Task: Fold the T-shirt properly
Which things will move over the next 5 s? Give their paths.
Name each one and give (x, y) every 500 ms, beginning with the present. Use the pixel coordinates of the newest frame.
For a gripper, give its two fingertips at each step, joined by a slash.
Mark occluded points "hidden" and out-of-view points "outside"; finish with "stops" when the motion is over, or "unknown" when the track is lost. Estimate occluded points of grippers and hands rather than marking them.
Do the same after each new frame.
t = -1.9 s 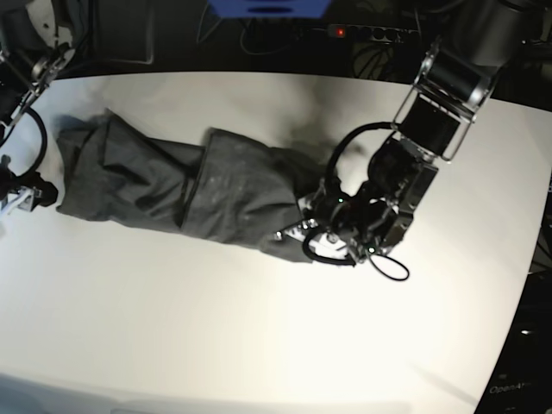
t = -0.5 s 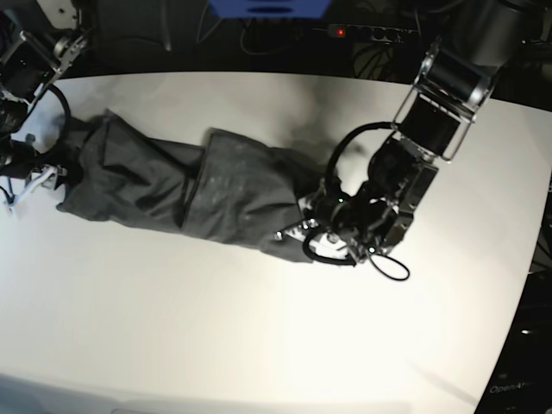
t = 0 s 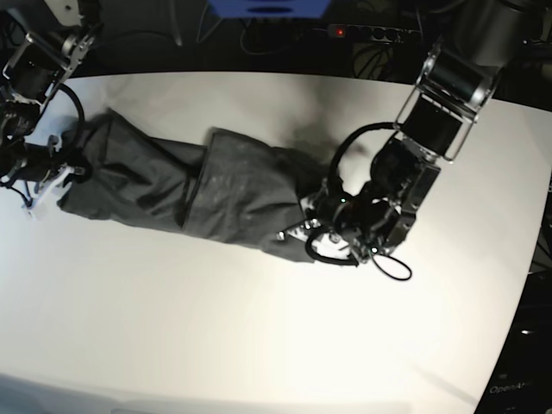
dark grey T-shirt: (191, 186) (194, 191) (210, 194) (227, 196) (240, 198) (238, 198) (241, 198) (243, 197) (245, 197) (254, 190) (255, 190)
robot's left gripper: (313, 195)/(311, 196) (312, 191)/(311, 192) (313, 188)/(311, 189) (312, 188)/(311, 188) (312, 187)/(310, 188) (312, 187)/(310, 188) (312, 187)/(310, 188) (312, 187)/(310, 188) (312, 187)/(310, 187) (317, 177)/(315, 178) (318, 188)/(315, 189)
robot's right gripper: (89, 174)/(87, 174) (86, 197)/(84, 198) (133, 210)/(131, 210) (185, 234)/(183, 235) (233, 202)/(232, 204) (208, 214)/(206, 215) (238, 214)/(236, 214) (224, 222)/(221, 223) (240, 220)/(237, 220) (255, 210)/(252, 210) (251, 211)/(248, 212)

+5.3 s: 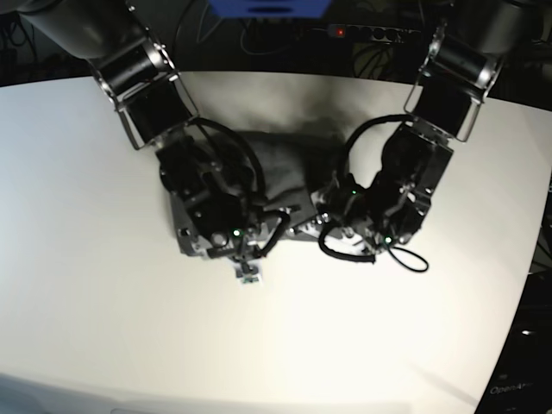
dark grey T-shirt: (257, 190) (260, 190) (264, 191) (267, 191) (268, 191) (270, 192) (277, 194) (285, 196) stops
robot's left gripper: (317, 201)/(314, 202) (326, 216)/(324, 217) (363, 193)/(360, 195) (372, 178)/(369, 179) (372, 188)/(370, 189) (382, 189)/(380, 189) (388, 191)/(385, 191) (393, 195)/(391, 195) stops
robot's right gripper: (251, 212)/(248, 212) (249, 215)/(247, 216) (263, 216)/(261, 216) (268, 224)/(265, 224) (268, 225)/(265, 225) (265, 237)/(262, 238) (306, 222)/(304, 223) (328, 216)/(325, 217) (343, 192)/(340, 194) (337, 190)/(332, 195) (346, 189)/(328, 203)

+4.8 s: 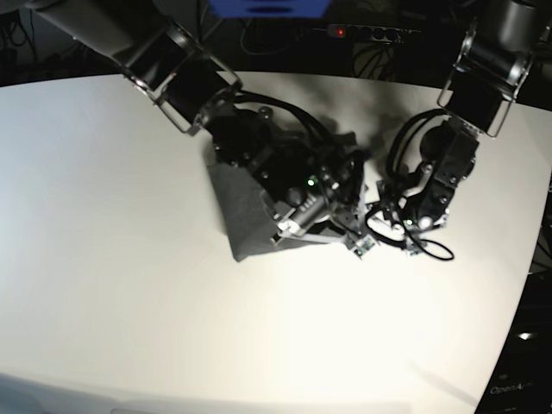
dark grey T-shirt: (285, 194) (285, 195) (287, 196) (287, 196) (287, 196) (287, 196) (286, 199) (280, 202) (264, 199) (233, 185) (223, 180)
robot's left gripper: (396, 195)/(393, 195) (400, 194)/(398, 194) (419, 202)/(416, 202) (380, 145)/(377, 144) (365, 130)/(362, 129) (368, 132)/(366, 131) (360, 176)/(358, 176) (349, 224)/(348, 223) (325, 245)/(323, 244) (264, 248)/(263, 246) (254, 262)/(252, 261)
robot's right gripper: (344, 186)/(326, 200) (325, 214)/(323, 216) (247, 216)/(246, 217) (206, 217)/(206, 217) (186, 235)/(186, 235) (190, 228)/(189, 229) (181, 234)/(180, 235) (179, 236)/(179, 236) (146, 236)/(145, 236) (87, 226)/(87, 226) (64, 190)/(64, 191)

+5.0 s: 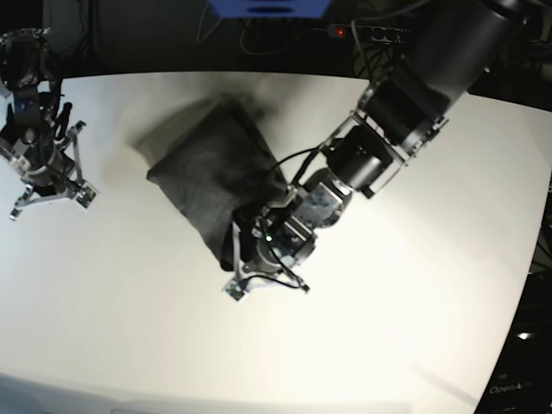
dark grey T-shirt: (223, 180) (224, 181) (224, 181) (223, 181) (223, 181) (225, 180) (225, 180) (213, 181) (204, 180) (199, 180) (199, 181)
robot's left gripper: (254, 262)/(252, 261) (332, 274)/(330, 273) (335, 208)/(333, 206) (295, 228)/(294, 226) (308, 234)/(306, 232) (335, 199)/(333, 197) (319, 202)/(317, 201) (275, 215)/(274, 214) (239, 234)/(237, 233) (236, 235)/(234, 234) (354, 262)/(351, 261)
robot's right gripper: (64, 190)/(64, 191) (79, 175)/(79, 175) (85, 175)/(84, 175) (84, 174)/(84, 174) (84, 175)/(83, 175) (84, 175)/(84, 176) (84, 175)/(84, 175) (84, 175)/(84, 175) (85, 169)/(84, 169) (71, 167)/(70, 167) (47, 134)/(46, 134)

